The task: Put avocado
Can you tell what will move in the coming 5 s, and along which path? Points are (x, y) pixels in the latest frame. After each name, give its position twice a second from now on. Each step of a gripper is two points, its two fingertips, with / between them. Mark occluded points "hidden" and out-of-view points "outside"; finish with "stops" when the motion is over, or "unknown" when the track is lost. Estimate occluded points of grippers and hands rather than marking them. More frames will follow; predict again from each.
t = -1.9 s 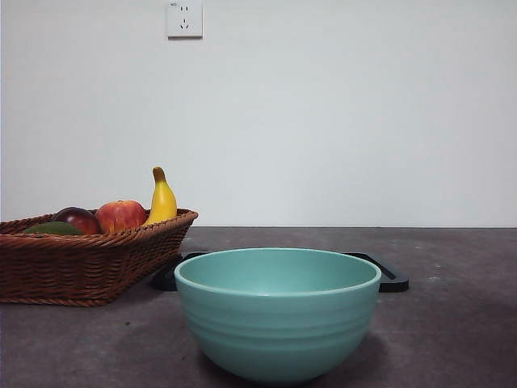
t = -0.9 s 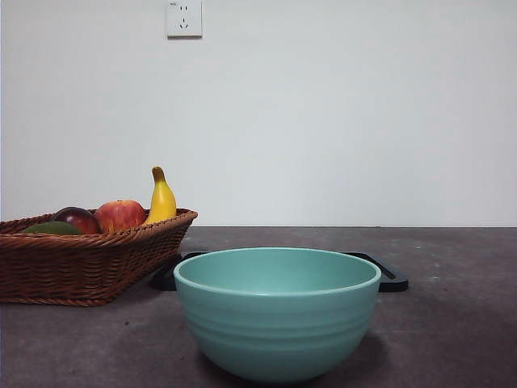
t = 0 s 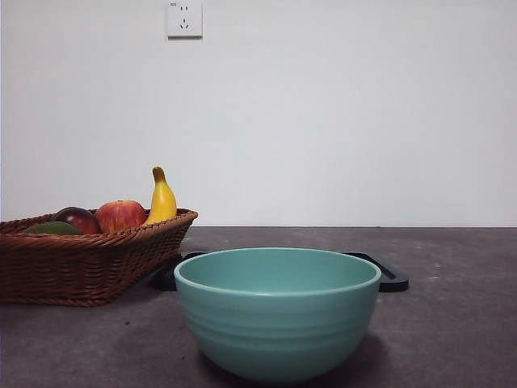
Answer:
green avocado: (52, 242) (52, 242) (52, 242) (52, 242) (63, 223) (109, 145) (192, 129) (263, 274) (270, 301) (272, 304) (273, 304)
left gripper: outside outside outside (51, 157)/(6, 162) (99, 228)/(40, 231) (150, 150)/(93, 159) (239, 137)/(179, 146) (298, 297)/(244, 286) (308, 316)/(247, 303) (293, 143)/(235, 162) (185, 47)/(136, 87)

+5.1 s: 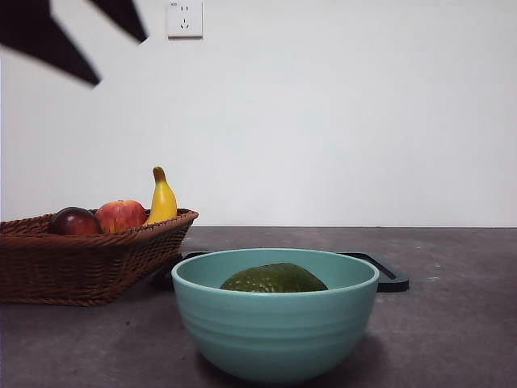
green avocado: (273, 304) (273, 304) (274, 304) (269, 286) (264, 223) (278, 217) (274, 242) stops
teal bowl: (275, 314) (275, 314) (275, 313) (270, 295) (264, 229) (279, 221) (276, 244) stops
left gripper: (145, 40)/(98, 83) (97, 51)/(57, 120) stops
right gripper: outside (354, 154)/(400, 187) (312, 269)/(347, 270) (308, 267)/(317, 264) (303, 213)/(311, 211) (313, 209)/(320, 209) (310, 234)/(317, 235) (311, 208)/(324, 211) (313, 138)/(338, 144) (357, 3)/(384, 18) outside

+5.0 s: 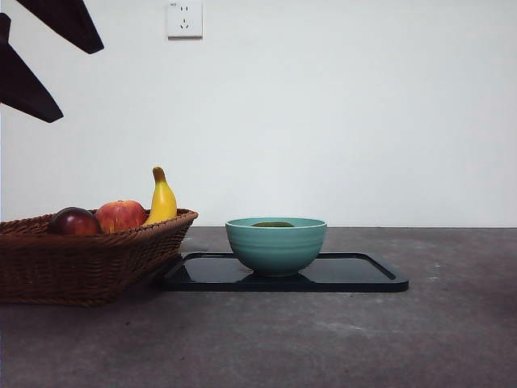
left gripper: (98, 51)/(57, 120) (97, 51)/(57, 119) (93, 60)/(61, 112) (79, 83)/(73, 90) (79, 77)/(73, 85) outside outside outside outside outside outside

